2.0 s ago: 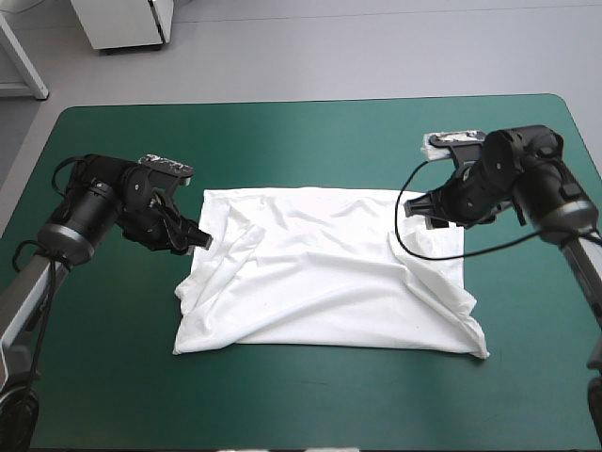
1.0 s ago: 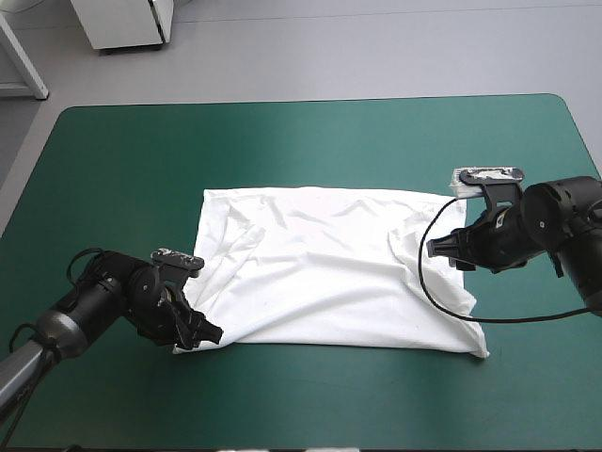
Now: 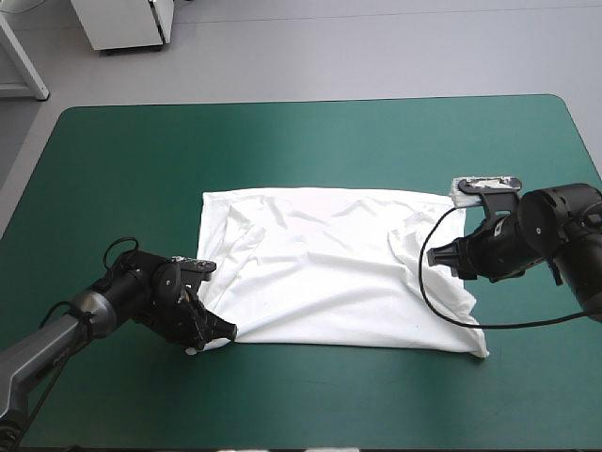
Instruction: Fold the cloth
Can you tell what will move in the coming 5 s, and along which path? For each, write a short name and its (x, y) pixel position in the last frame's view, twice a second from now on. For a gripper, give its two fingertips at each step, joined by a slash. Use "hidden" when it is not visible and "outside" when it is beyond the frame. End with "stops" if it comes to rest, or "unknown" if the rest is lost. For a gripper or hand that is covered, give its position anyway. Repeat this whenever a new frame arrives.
white cloth: (332, 268) (332, 268) (333, 268) (333, 263) (333, 235) (331, 212) (331, 205) (332, 208) stops
left gripper: (198, 347)/(196, 343) (198, 347)/(196, 343) (196, 338)/(194, 333) (197, 319)/(194, 314) (207, 249)/(204, 245) (206, 198)/(203, 193) (208, 189)/(205, 184) (218, 198)/(216, 194) (226, 206)/(217, 196) (234, 195)/(228, 181) (280, 194)/(276, 184)
right gripper: (453, 275)/(457, 251) (456, 334)/(462, 311) (462, 340)/(465, 326) (465, 331)/(466, 325) (456, 251)/(457, 245) (449, 200)/(449, 195) (446, 191)/(447, 185) (437, 195)/(438, 190) (430, 194)/(441, 191) (433, 187)/(448, 184) (440, 182)/(451, 176)

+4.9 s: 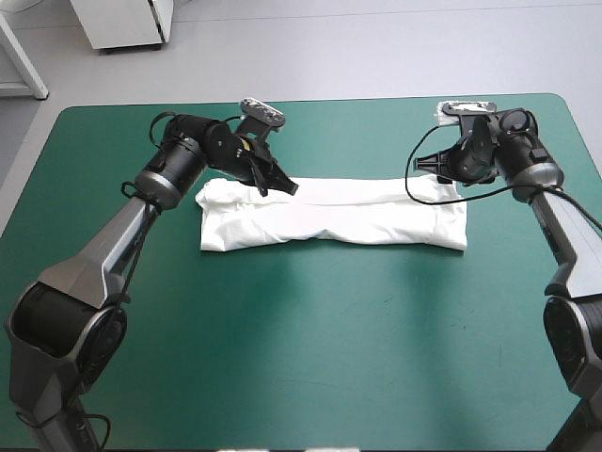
white cloth: (332, 211) (332, 211) (332, 211) (332, 211) (332, 211) (331, 210) (329, 207) (316, 198) (304, 189) (303, 189) (291, 193)
left gripper: (273, 191)/(269, 180) (313, 209)/(310, 203) (323, 227)/(320, 221) (323, 227)/(320, 221) (323, 226)/(321, 221) (324, 226)/(321, 220) (324, 226)/(321, 220) (324, 226)/(321, 220) (324, 226)/(321, 220) (279, 209)/(276, 202) (212, 265)/(211, 258)
right gripper: (439, 182)/(451, 177) (445, 181)/(453, 170) (450, 180)/(455, 167) (449, 198)/(452, 180) (448, 216)/(448, 193) (445, 215)/(444, 195) (438, 189)/(438, 181) (404, 164)/(404, 156) (370, 138)/(370, 130) (369, 138)/(369, 131) (331, 151)/(331, 143)

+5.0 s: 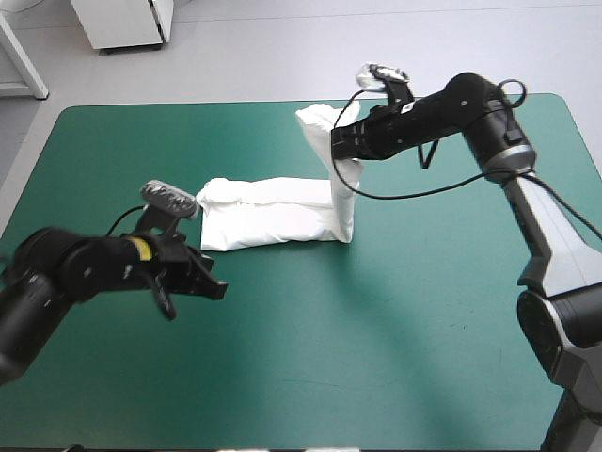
white cloth: (292, 193) (279, 204) (267, 215) (267, 215) (266, 216) (266, 216) (265, 216) (266, 216) (290, 212) (373, 198) (451, 186)
left gripper: (213, 265)/(212, 258) (194, 276)/(193, 269) (176, 287)/(175, 279) (179, 285)/(178, 277) stops
right gripper: (332, 150)/(332, 142) (279, 188)/(279, 181) (229, 223)/(228, 217) (246, 204)/(243, 193) (263, 186)/(258, 169) (283, 199)/(279, 182) (303, 219)/(300, 201) (317, 231)/(315, 216) (347, 228)/(346, 221) (432, 213)/(431, 206) (509, 200)/(508, 193)

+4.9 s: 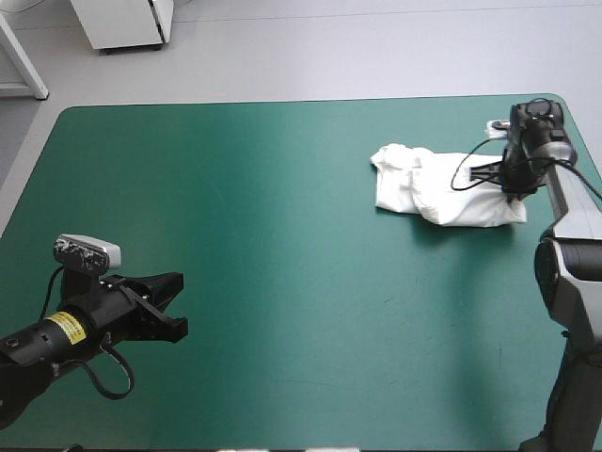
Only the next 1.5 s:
white cloth: (448, 186) (481, 189) (515, 192) (547, 196)

